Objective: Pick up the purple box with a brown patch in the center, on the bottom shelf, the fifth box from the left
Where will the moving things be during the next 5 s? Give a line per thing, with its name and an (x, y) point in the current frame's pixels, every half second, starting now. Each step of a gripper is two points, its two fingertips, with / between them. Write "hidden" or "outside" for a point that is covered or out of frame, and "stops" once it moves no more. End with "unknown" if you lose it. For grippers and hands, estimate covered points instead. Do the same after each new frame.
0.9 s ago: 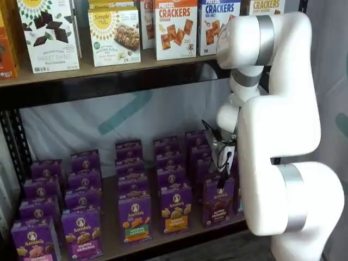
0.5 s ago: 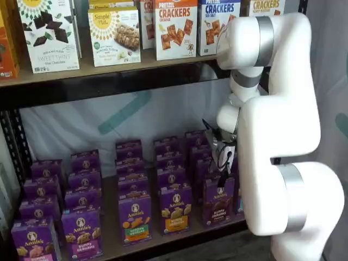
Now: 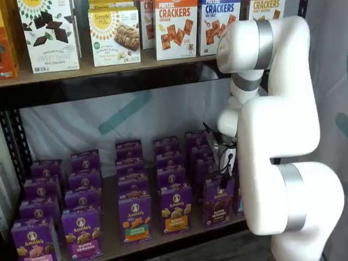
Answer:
robot gripper: (223, 189)/(219, 179) (221, 190)/(217, 181) (223, 191)/(219, 182) (224, 192)/(219, 182) (224, 193)/(220, 183) (223, 193)/(219, 185) stops

